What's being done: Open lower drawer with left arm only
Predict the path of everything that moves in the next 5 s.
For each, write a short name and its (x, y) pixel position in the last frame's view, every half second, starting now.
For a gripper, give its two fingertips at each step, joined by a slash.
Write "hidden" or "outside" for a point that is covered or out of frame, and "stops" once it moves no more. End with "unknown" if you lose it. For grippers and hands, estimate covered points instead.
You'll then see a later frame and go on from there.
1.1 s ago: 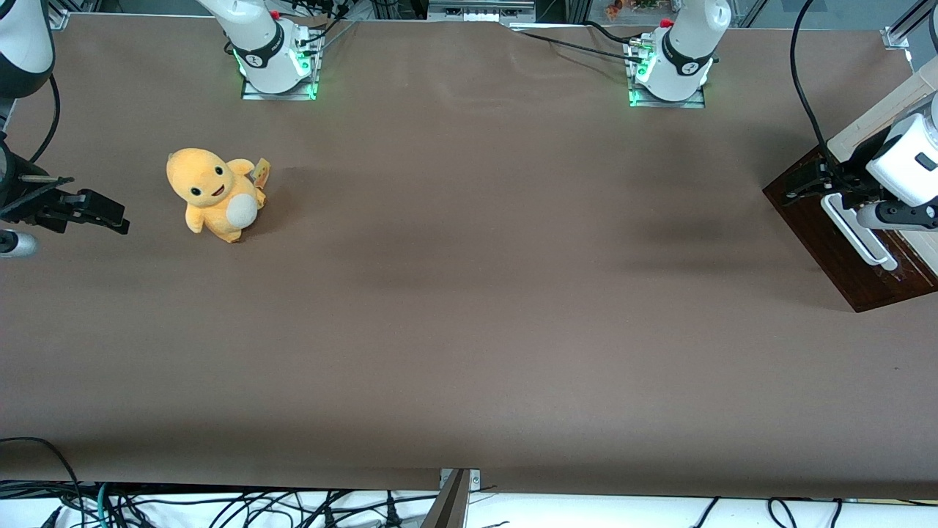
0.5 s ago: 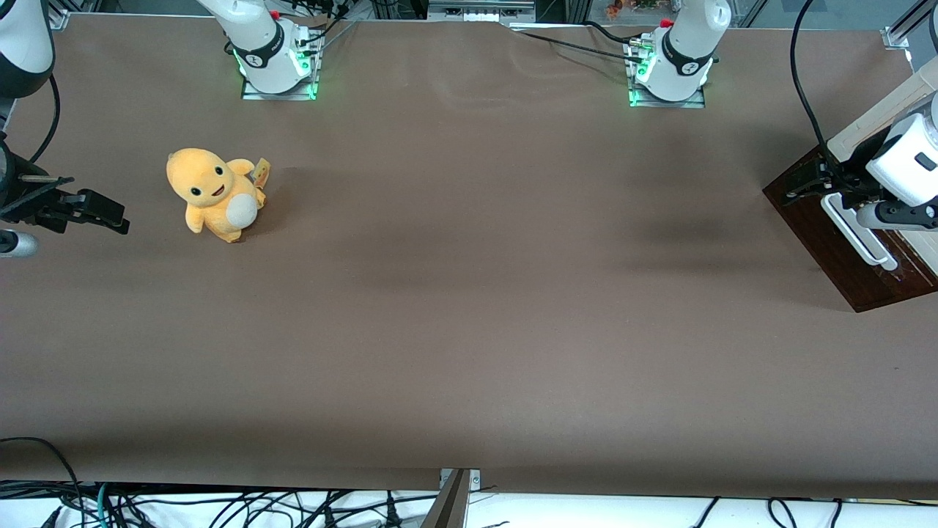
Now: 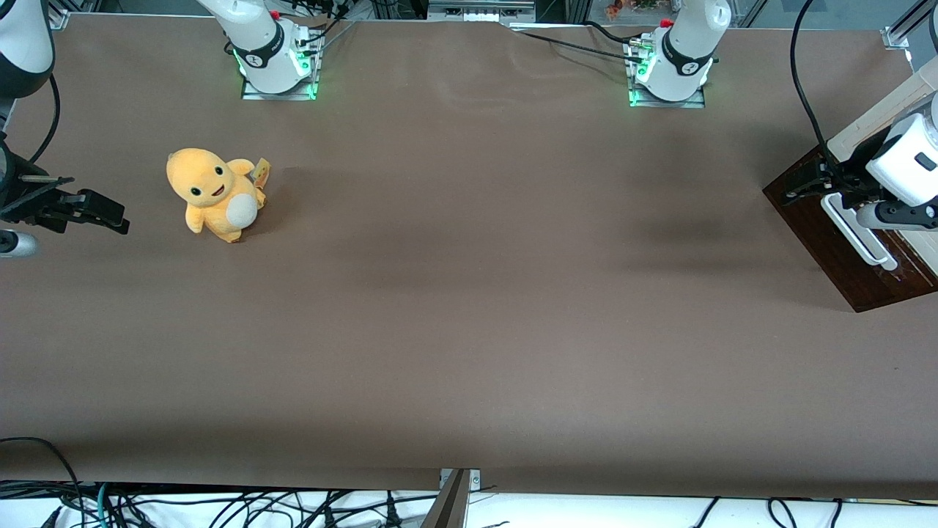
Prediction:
lower wooden drawer with white handle: (893, 213) (893, 213) (893, 213) (893, 213) (893, 213) (893, 213) (893, 213) (893, 213) (893, 213) (883, 216) (872, 219)
right gripper: (783, 201)/(784, 189) (783, 201)/(784, 189) (782, 201)/(784, 189) (777, 210)/(778, 199) (768, 235)/(768, 223) (835, 247)/(827, 235) (851, 247)/(842, 236) (855, 243)/(846, 234) (860, 240)/(851, 232) (850, 243)/(842, 235) (840, 247)/(831, 238)

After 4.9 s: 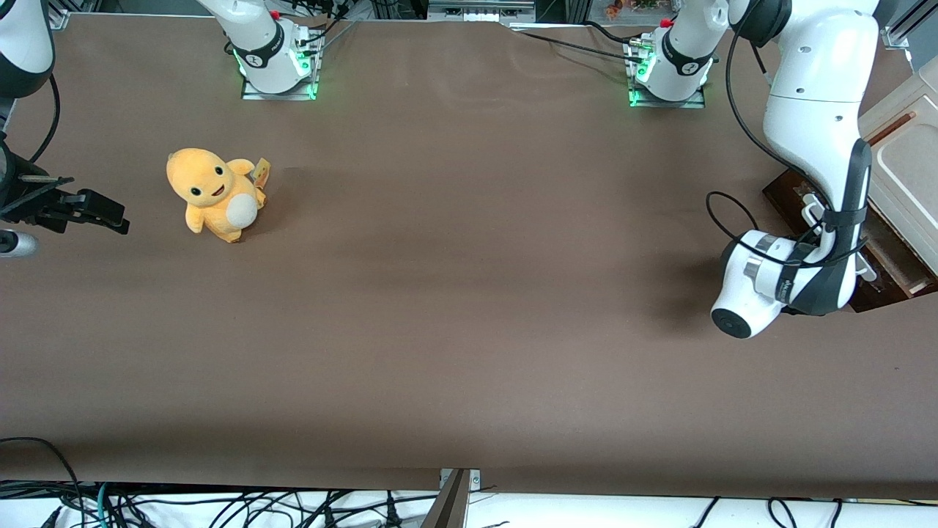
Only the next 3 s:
lower wooden drawer with white handle: (874, 219) (867, 221) (861, 224) stops
right gripper: (841, 246)/(832, 238) (834, 249)/(825, 240) (827, 252)/(818, 243) (814, 257)/(805, 248) (787, 267)/(782, 256) (786, 257)/(785, 245) (794, 242)/(794, 230)

